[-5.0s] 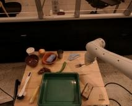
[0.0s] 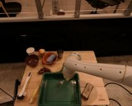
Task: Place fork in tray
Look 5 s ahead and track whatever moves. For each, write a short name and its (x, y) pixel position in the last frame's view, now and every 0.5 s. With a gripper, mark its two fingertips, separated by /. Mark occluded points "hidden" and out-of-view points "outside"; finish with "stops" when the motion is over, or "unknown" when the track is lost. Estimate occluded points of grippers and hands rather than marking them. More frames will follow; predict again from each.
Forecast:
metal fork: (65, 80) (65, 81) (64, 81) (64, 81) (64, 81) (63, 81) (63, 82) (63, 82) (62, 82) stops
robot's right gripper: (67, 80)/(66, 78) (66, 80)/(65, 79) (66, 80)/(64, 79) (66, 80)/(64, 79) (66, 80)/(64, 79) (66, 81)/(63, 78) stops

